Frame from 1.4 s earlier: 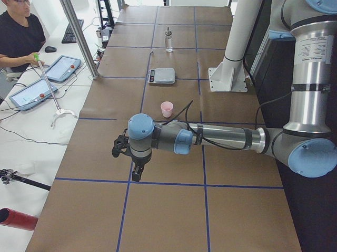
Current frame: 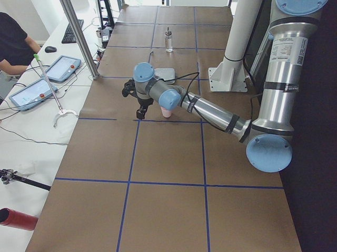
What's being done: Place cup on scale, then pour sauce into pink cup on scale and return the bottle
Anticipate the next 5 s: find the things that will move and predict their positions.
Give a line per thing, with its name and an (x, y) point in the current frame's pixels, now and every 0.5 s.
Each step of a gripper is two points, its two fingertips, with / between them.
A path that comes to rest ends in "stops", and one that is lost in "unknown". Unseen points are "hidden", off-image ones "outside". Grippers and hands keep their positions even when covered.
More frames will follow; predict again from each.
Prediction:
pink cup: (167, 109) (167, 109) (167, 109) (167, 109) (167, 109) (167, 109) (167, 109) (165, 101) (160, 82) (156, 66) (159, 67)
robot's left gripper: (143, 118)/(151, 105) (152, 115)/(156, 102) (164, 112)/(165, 101) (165, 113)/(165, 103) (165, 115)/(165, 105) (166, 117)/(166, 106) (168, 116)/(168, 108) (167, 111)/(167, 110) (160, 91)/(160, 91) (159, 69)/(159, 68) (165, 69)/(165, 69)

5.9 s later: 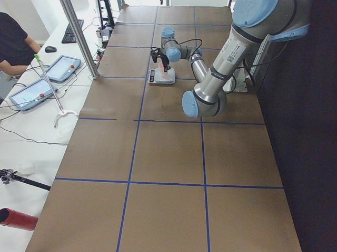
robot's left gripper: (166, 72)/(166, 71) (167, 72)/(165, 67) (162, 66)/(160, 56) (150, 67)/(149, 56) (142, 74)/(143, 62) (138, 79)/(140, 67) (138, 83)/(140, 71) stops
robot's right gripper: (163, 6)/(162, 2) (162, 5)/(161, 2) (159, 3)/(159, 1) (164, 6)/(165, 4) (174, 16)/(175, 13) (178, 29)/(179, 24) (175, 39)/(175, 34) (172, 44)/(172, 38) (170, 47)/(171, 41) (168, 46)/(169, 40) (166, 46)/(167, 41)

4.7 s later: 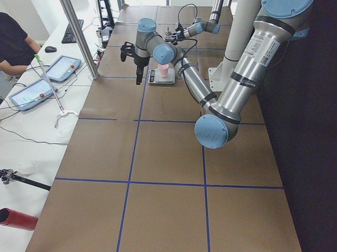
clear glass sauce bottle: (168, 41) (166, 39) (163, 37) (160, 35) (161, 38) (162, 40) (162, 44) (163, 48) (161, 49) stops
robot's left gripper: (138, 85)/(139, 73) (138, 84)/(140, 73) (138, 85)/(140, 73) (133, 97)/(139, 86) (122, 140)/(131, 127) (118, 162)/(127, 146) (120, 172)/(129, 155) (121, 174)/(130, 158) (121, 176)/(130, 160) stops
robot's right gripper: (167, 46)/(168, 40) (164, 45)/(165, 41) (161, 41)/(161, 36) (158, 41)/(157, 35) (157, 41)/(156, 34) (159, 45)/(157, 36) (161, 49)/(159, 41) (160, 52)/(159, 44) (159, 51)/(157, 44) (157, 49)/(155, 43) (156, 46)/(154, 41)

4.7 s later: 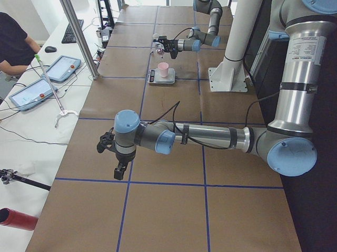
clear glass sauce bottle: (160, 48) (160, 48) (160, 48) (160, 48) (161, 48) (160, 48) (158, 40) (158, 34) (161, 33) (162, 35) (164, 36)
robot's left gripper: (121, 177)/(129, 161) (121, 178)/(129, 161) (120, 177)/(129, 161) (119, 176)/(128, 160) (119, 176)/(128, 160) (118, 175)/(127, 159) (118, 174)/(127, 157) (117, 172)/(126, 156) stops
robot's right gripper: (156, 48)/(154, 42) (155, 45)/(154, 40) (156, 45)/(154, 39) (157, 48)/(155, 41) (158, 53)/(156, 45) (159, 55)/(157, 47) (154, 46)/(154, 40) (155, 39)/(157, 35) (157, 38)/(159, 34) (161, 42)/(163, 38) (161, 42)/(164, 38)

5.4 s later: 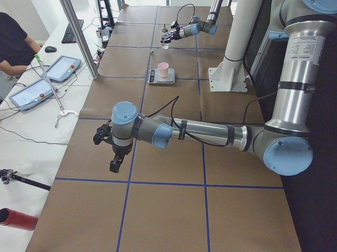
robot's left gripper: (117, 171)/(126, 155) (117, 171)/(126, 155) (117, 171)/(126, 155) (117, 171)/(126, 155) (117, 171)/(126, 155) (118, 171)/(127, 155) (118, 171)/(127, 155) (118, 171)/(128, 155) (119, 171)/(128, 155) (122, 174)/(131, 157) (123, 176)/(132, 160)
robot's right gripper: (162, 42)/(164, 38) (162, 43)/(165, 39) (163, 44)/(166, 39) (167, 43)/(169, 37) (170, 42)/(171, 36) (173, 42)/(175, 35) (178, 36)/(178, 29) (175, 18)/(174, 12) (166, 3)/outside outside (164, 5)/(162, 0)

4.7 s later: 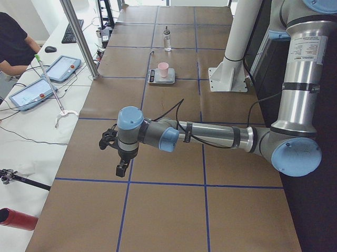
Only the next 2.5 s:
robot's left gripper: (123, 175)/(131, 158) (126, 179)/(134, 162) (138, 186)/(144, 168) (142, 182)/(148, 164) stops

